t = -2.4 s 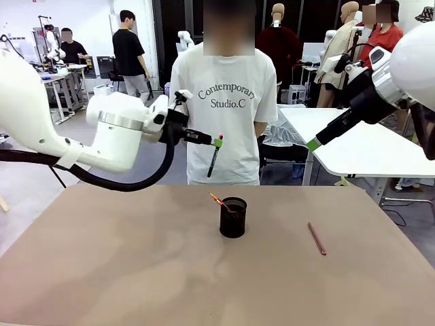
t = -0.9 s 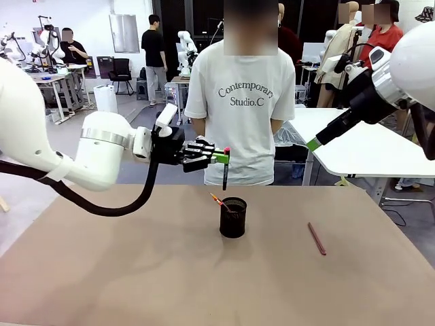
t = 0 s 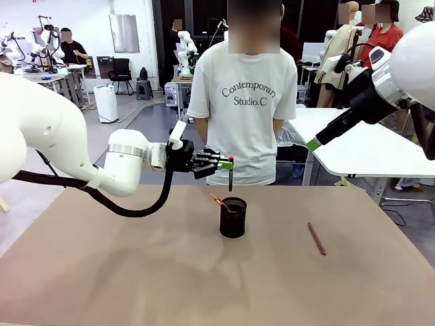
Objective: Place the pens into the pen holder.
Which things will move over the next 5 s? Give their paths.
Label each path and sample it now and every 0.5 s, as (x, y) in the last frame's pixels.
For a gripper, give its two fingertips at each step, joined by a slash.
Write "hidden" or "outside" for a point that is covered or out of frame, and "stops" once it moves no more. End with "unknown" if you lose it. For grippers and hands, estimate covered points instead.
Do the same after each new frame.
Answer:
black pen with pink cap: (230, 173) (232, 181) (235, 219) stops
robot's left gripper: (232, 166)/(233, 163) (234, 174)/(235, 171) (232, 178)/(235, 165) (228, 180)/(233, 162) (228, 180)/(234, 162) (219, 179)/(227, 161) (172, 168)/(189, 156) (142, 157)/(154, 143) (134, 161)/(142, 145) stops

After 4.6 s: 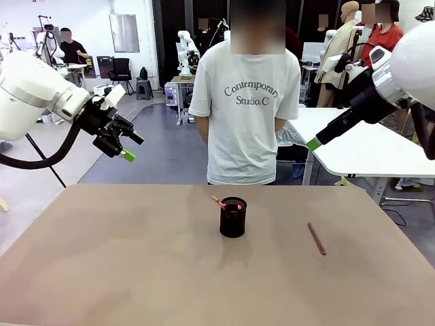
robot's right gripper: (327, 136)/(310, 147) (327, 136)/(310, 147) (327, 136)/(310, 147) (346, 160)/(323, 167) (354, 181)/(326, 188) (347, 196)/(318, 200) (348, 194)/(319, 198) (342, 220)/(313, 222) (333, 221)/(306, 222) (332, 224)/(304, 226) (332, 226)/(305, 227)

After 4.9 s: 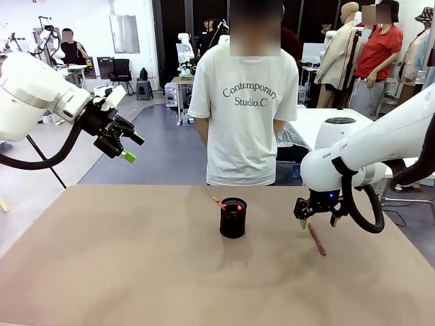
reddish-pink pen: (317, 239) (317, 239) (317, 239) (317, 239) (316, 239) (313, 231) (303, 196) (288, 160) (285, 152) (285, 153) (268, 160)
robot's right gripper: (332, 225)/(304, 226) (331, 229)/(304, 230) (331, 229)/(303, 229) (322, 230)/(306, 229) (314, 230)/(311, 230) (308, 222)/(306, 222) (296, 182)/(294, 182) (282, 145)/(281, 145) (281, 134)/(281, 134) (280, 134)/(280, 134) (276, 131)/(276, 131)

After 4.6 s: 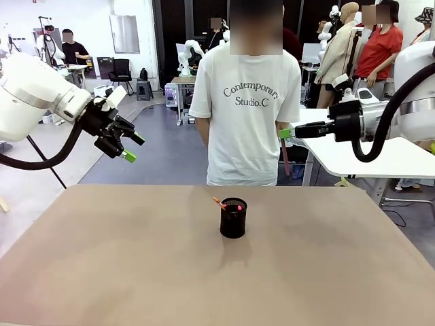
reddish-pink pen: (285, 153) (264, 161) (244, 170) (235, 175) (234, 178) (232, 187) (230, 213) stops
robot's right gripper: (280, 134)/(280, 134) (272, 130)/(272, 130) (242, 151)/(242, 152) (228, 167)/(228, 169) (229, 168)/(229, 169) (229, 167)/(229, 169) (231, 163)/(232, 172) (236, 158)/(238, 172) (237, 158)/(239, 172) (239, 161)/(241, 175) (264, 157)/(267, 169)

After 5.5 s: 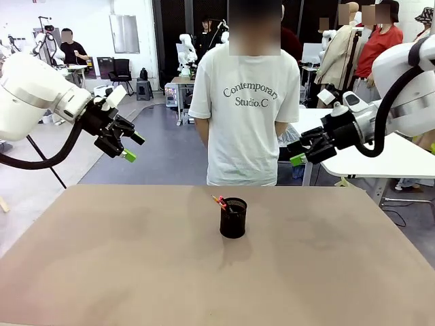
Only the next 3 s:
robot's right gripper: (288, 149)/(291, 161) (302, 145)/(306, 157) (307, 144)/(310, 156) stops

